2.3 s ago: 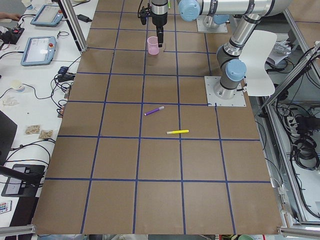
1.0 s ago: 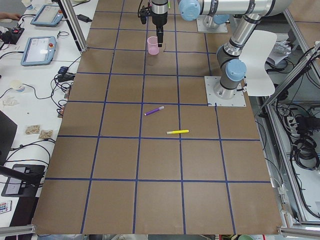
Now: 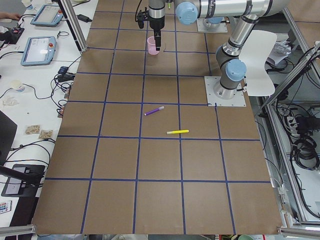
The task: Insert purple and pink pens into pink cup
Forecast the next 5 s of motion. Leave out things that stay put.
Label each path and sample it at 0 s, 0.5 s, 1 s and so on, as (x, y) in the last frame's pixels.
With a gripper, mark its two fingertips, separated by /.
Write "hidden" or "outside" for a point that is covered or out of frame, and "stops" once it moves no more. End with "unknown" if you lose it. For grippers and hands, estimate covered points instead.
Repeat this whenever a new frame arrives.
purple pen: (154, 111) (154, 111) (154, 111) (154, 111) (154, 111) (154, 111) (154, 111) (154, 111) (153, 110) (146, 104) (139, 94)
pink pen: hidden hidden hidden (153, 7) (153, 7) (153, 7) (153, 7) (153, 7) (149, 3) (146, 2) (146, 6)
left gripper: (158, 50)/(158, 46) (154, 61)/(155, 56) (152, 81)/(152, 76) (150, 101)/(149, 96) (151, 115)/(148, 110) (150, 116)/(147, 112) (150, 116)/(147, 112) (149, 116)/(147, 112) (147, 115)/(146, 112) (141, 108)/(140, 105) (133, 96)/(132, 93)

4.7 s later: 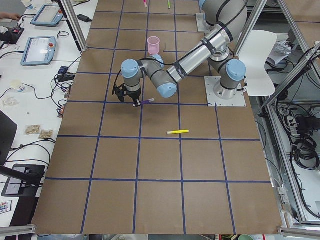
purple pen: (143, 103) (137, 90) (131, 77) (130, 63) (132, 54) (134, 49) (136, 44) (141, 37) (147, 38) (148, 40) (150, 41)
pink pen: (145, 2) (147, 9) (149, 16) hidden (153, 43) stops
left gripper: (138, 106)/(137, 103) (131, 92)/(130, 89) (123, 78)/(124, 75) (123, 64)/(124, 61) (125, 55)/(126, 53) (128, 50)/(128, 47) (130, 45)/(131, 42) (136, 37)/(136, 35) (142, 37)/(142, 35) (144, 38)/(144, 35) (145, 39)/(144, 35)
right gripper: outside outside (147, 13)/(150, 13) (150, 23)/(153, 23) (150, 32)/(156, 32) outside outside outside outside outside outside

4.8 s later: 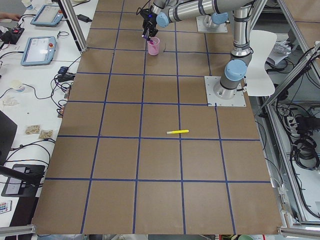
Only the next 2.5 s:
left gripper: (146, 39)/(145, 35) (145, 40)/(143, 33) (145, 40)/(141, 32) (148, 43)/(146, 35) (152, 45)/(150, 39) (154, 47)/(154, 43)

